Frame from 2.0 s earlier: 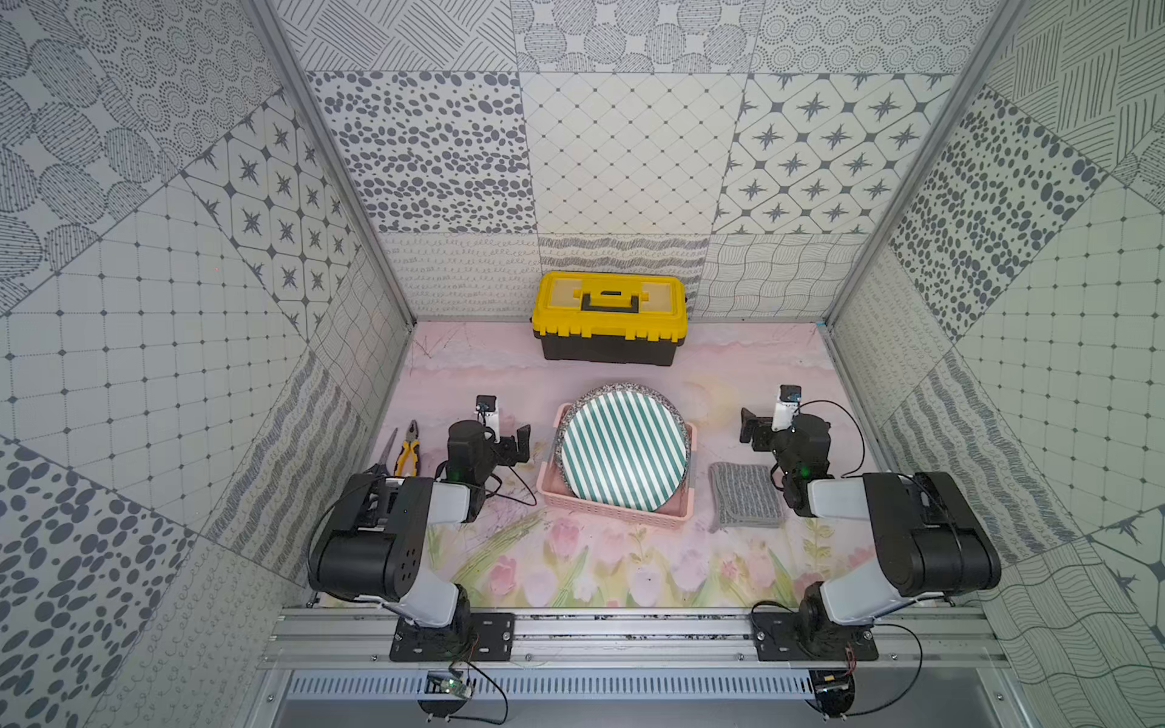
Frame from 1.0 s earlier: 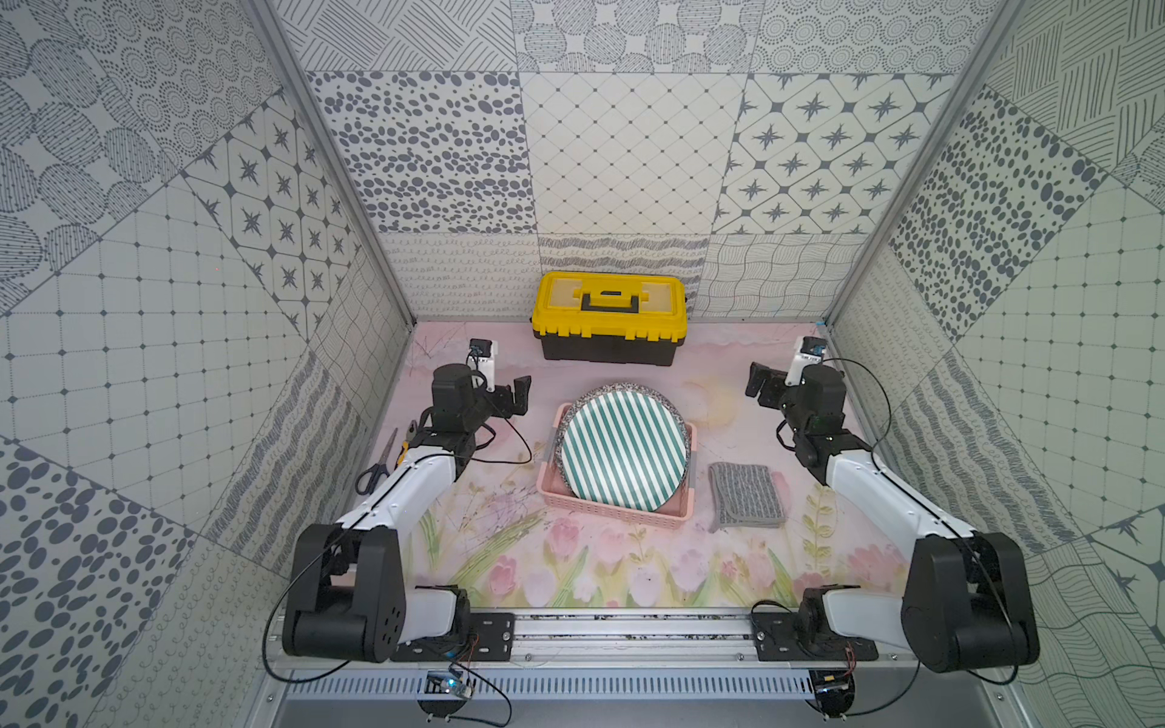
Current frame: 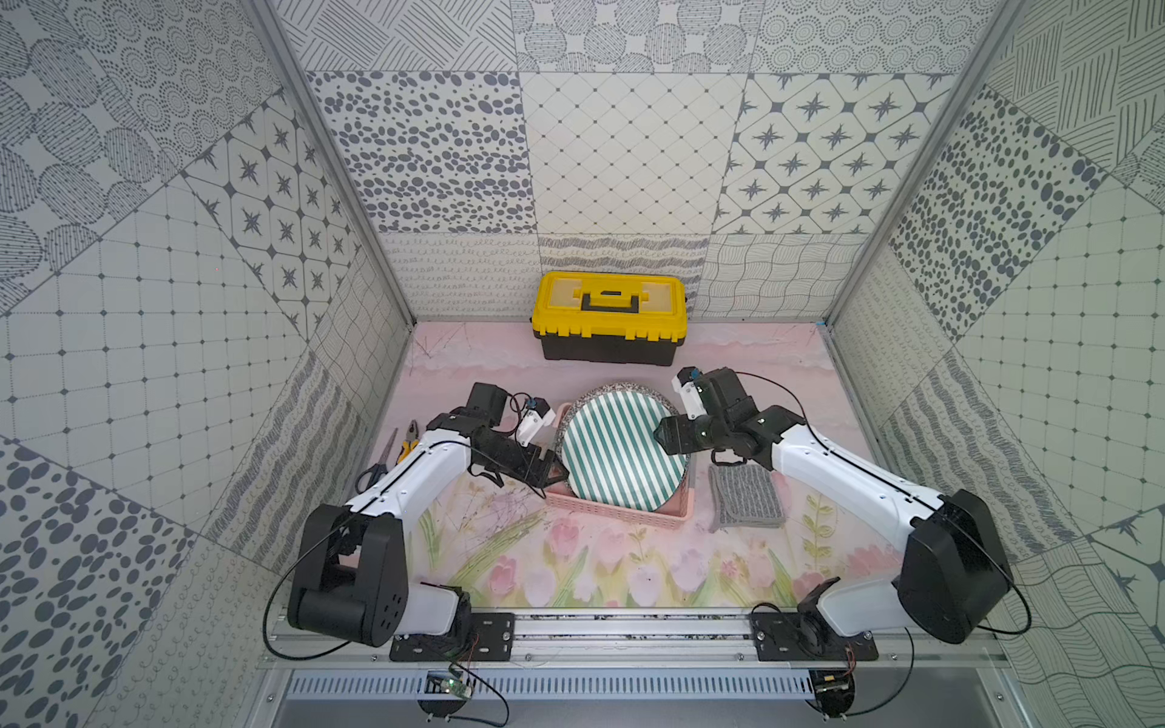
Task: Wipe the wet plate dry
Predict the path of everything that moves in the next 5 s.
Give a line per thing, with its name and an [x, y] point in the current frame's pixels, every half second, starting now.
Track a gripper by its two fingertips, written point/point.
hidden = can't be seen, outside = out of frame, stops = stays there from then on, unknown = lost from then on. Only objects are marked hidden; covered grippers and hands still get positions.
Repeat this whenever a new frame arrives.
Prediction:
green and white striped plate: [624, 451] [624, 451] [622, 451] [615, 450] [613, 450] [611, 448] [597, 440] stops
robot's left gripper: [537, 462]/[565, 473] [539, 465]/[567, 477] [539, 466]/[568, 478] [541, 469]/[569, 480] [543, 471]/[569, 481] [546, 473]/[566, 480] [546, 473]/[567, 480] [533, 452]/[566, 466] [530, 420]/[553, 428] [542, 424]/[552, 427] [556, 422]/[557, 422]
robot's right gripper: [655, 435]/[685, 430] [655, 443]/[684, 436] [653, 445]/[681, 437] [648, 446]/[674, 440] [651, 443]/[672, 440] [652, 440]/[671, 439] [639, 456]/[655, 455] stops

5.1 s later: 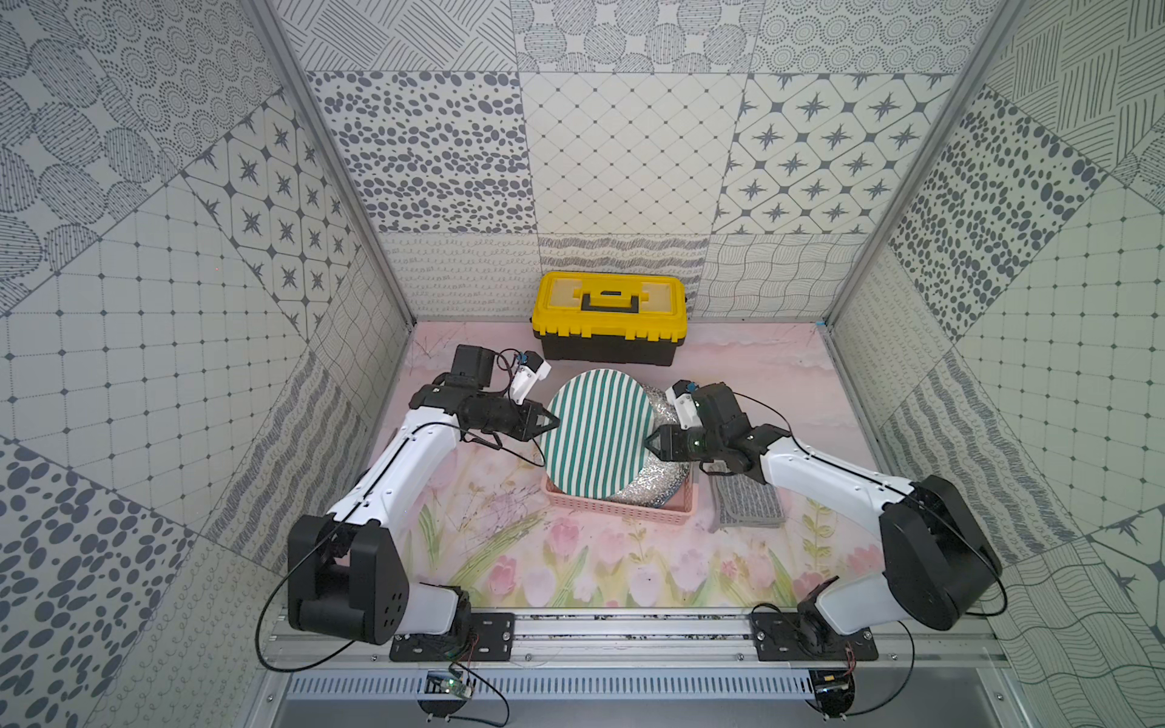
grey cloth: [745, 495] [745, 495] [745, 495] [743, 487] [721, 447] [657, 394] [632, 392] [646, 400] [621, 431] [609, 437] [629, 447]
robot's right gripper: [644, 444]/[661, 444] [713, 426]/[739, 435] [729, 481]/[758, 496] [732, 486]/[743, 492] [746, 437]/[748, 438] [656, 388]/[659, 388] [574, 402]/[577, 401] [645, 404]/[648, 403] [625, 433]/[627, 433] [601, 436]/[603, 435] [646, 451]/[649, 451]

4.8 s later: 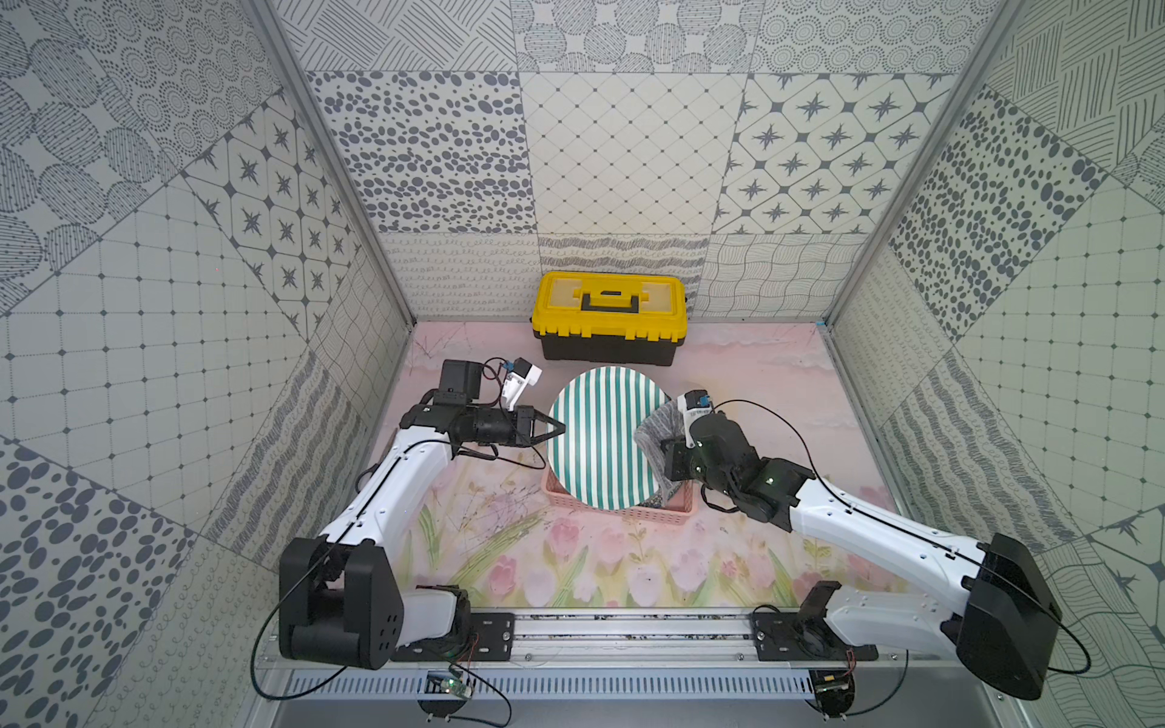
green and white striped plate: [613, 437] [610, 437] [610, 435] [613, 432] [618, 433] [623, 444] [626, 460] [625, 461] [620, 458] [615, 445] [615, 428]
grey cloth: [663, 444] [562, 451] [582, 472] [664, 447] [695, 365] [656, 344] [594, 368] [614, 368] [654, 379] [679, 406] [679, 459]
robot's left gripper: [562, 427]/[563, 427] [561, 426]/[561, 426] [559, 424]/[560, 425] [560, 422]/[561, 422] [564, 421]/[564, 421] [577, 434]/[578, 435] [579, 437]/[580, 438] [577, 436]/[578, 436] [575, 429]/[576, 430] [568, 413]/[569, 414] [566, 400]/[567, 400]
robot's right gripper: [662, 444]/[665, 444] [564, 456]/[567, 455] [583, 471]/[586, 470] [664, 456]/[666, 456] [719, 350]/[722, 351] [632, 325]/[635, 325] [581, 379]/[583, 378] [614, 380]/[617, 379] [659, 390]/[661, 389] [677, 409]/[679, 409] [679, 435]/[681, 435]

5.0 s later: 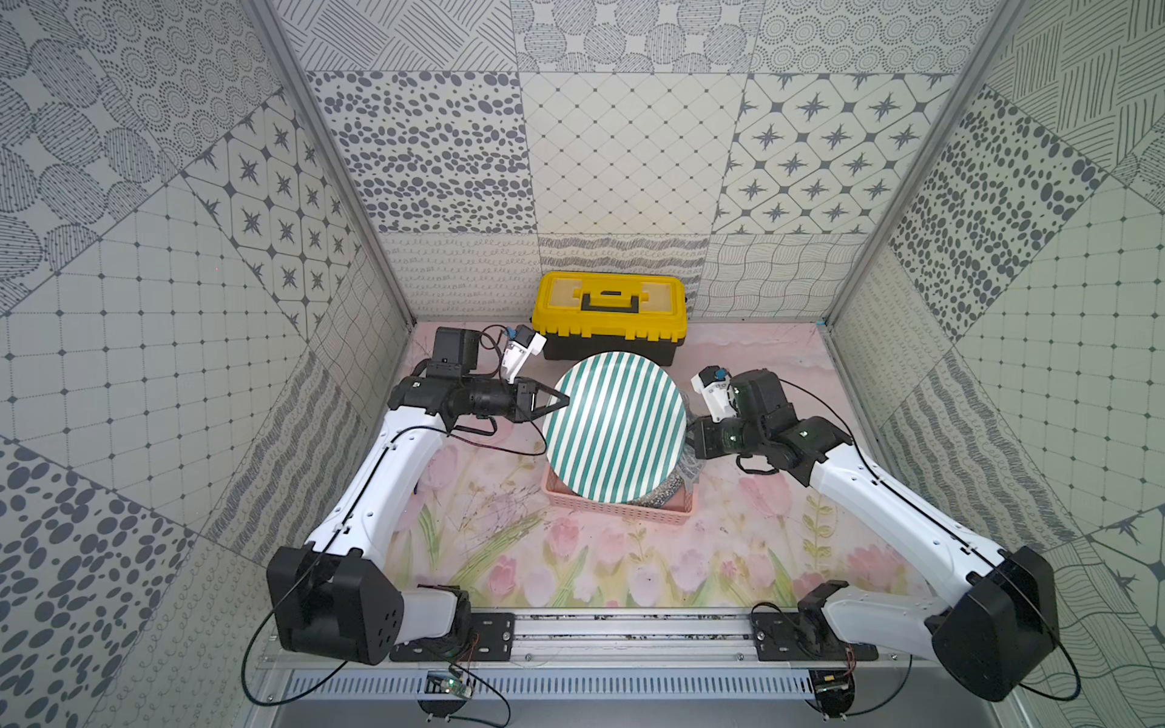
green and white striped plate: [615, 428] [617, 417] [619, 408] [619, 404] [619, 401] [619, 403] [617, 407] [614, 412] [616, 415] [618, 417] [623, 423]
grey cloth: [679, 459] [670, 473] [659, 486] [622, 486] [592, 478] [566, 455] [581, 427] [643, 394] [692, 441] [730, 502] [737, 508]
robot's right gripper: [679, 435]/[681, 435] [672, 455]/[674, 455] [658, 471]/[660, 470] [627, 483]/[629, 481] [600, 477]/[602, 475] [570, 456]/[572, 454] [551, 421]/[554, 419] [633, 393]/[636, 392] [731, 464]/[734, 465] [715, 483]/[755, 499] [701, 433]/[726, 439]

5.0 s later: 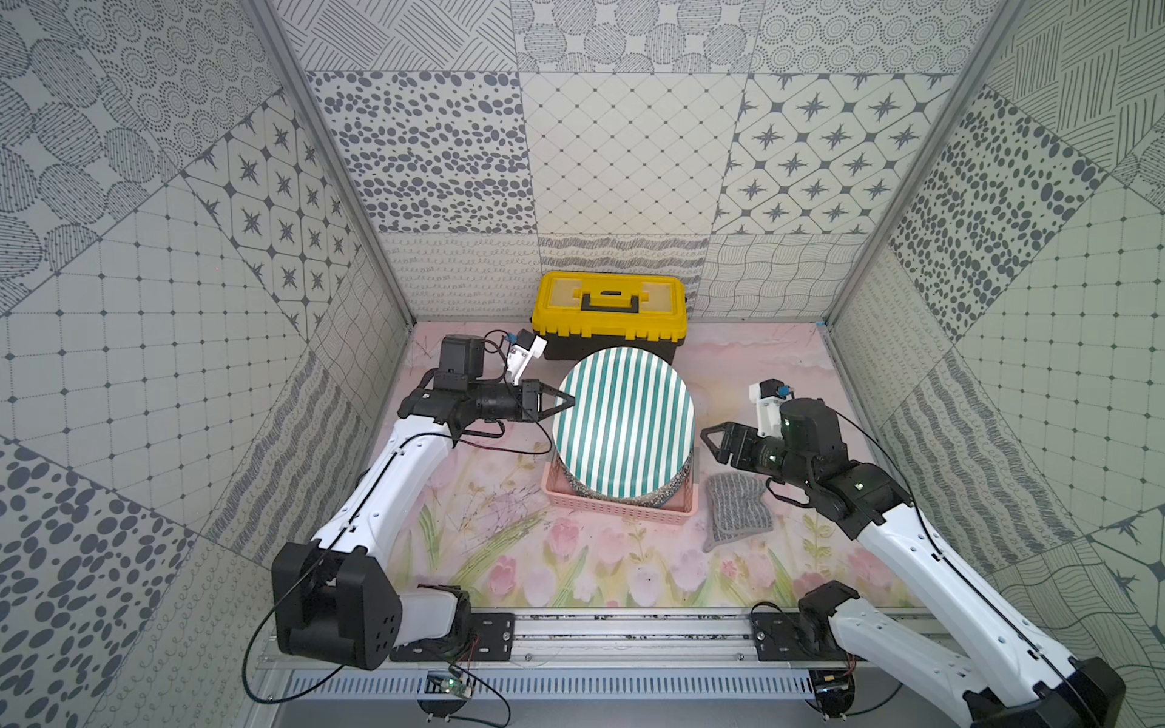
green and white striped plate: [623, 422] [630, 433] [698, 395] [757, 401] [764, 388] stops
robot's left gripper: [572, 400]/[572, 401] [578, 407]/[579, 407] [567, 400]/[584, 402] [547, 391]/[575, 393] [541, 389]/[572, 390] [539, 389]/[571, 390] [524, 398]/[558, 405] [527, 453]/[553, 464] [537, 469]/[558, 479] stops
robot's right gripper: [701, 433]/[729, 440] [689, 425]/[693, 426] [730, 401]/[731, 401] [804, 414]/[804, 417] [801, 404]/[801, 409] [790, 411]/[795, 434] [784, 387]/[799, 419] [662, 396]/[686, 400] [665, 413]/[686, 413] [668, 436]/[691, 434] [659, 434]/[680, 432]

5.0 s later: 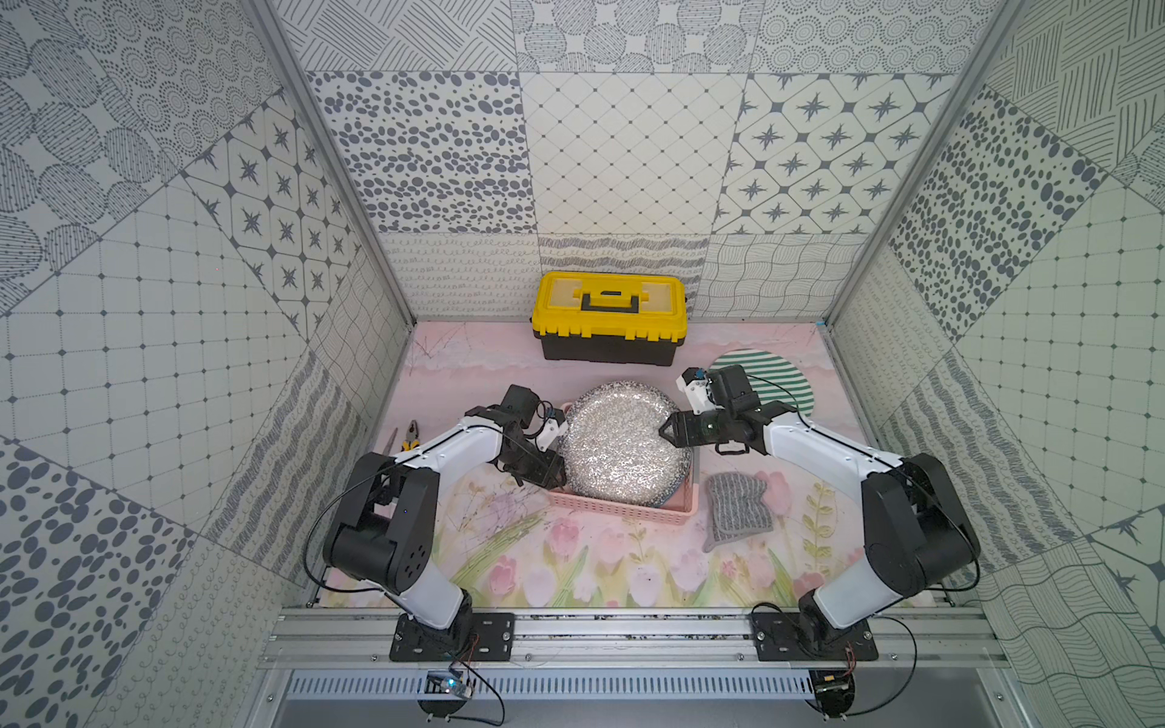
speckled grey plate: [624, 444] [623, 446] [629, 445] [644, 440] [644, 412] [634, 406] [621, 413] [618, 416] [610, 422] [604, 426] [603, 429]
robot's left gripper: [544, 472]/[563, 479] [546, 473]/[564, 481] [542, 471]/[564, 479] [541, 439]/[576, 453] [539, 419]/[572, 430] [556, 418]/[581, 417] [570, 417]/[581, 414] [575, 422]/[578, 421] [568, 426]/[571, 425] [561, 428]/[564, 427] [559, 431]/[563, 430]
robot's right gripper: [658, 434]/[680, 432] [650, 432]/[657, 431] [655, 429]/[659, 430] [677, 422]/[682, 423] [684, 396]/[688, 398] [677, 393]/[680, 395] [661, 400]/[663, 402] [660, 401]/[661, 402] [661, 397]/[674, 405] [698, 455]/[726, 468] [723, 486]/[752, 498]

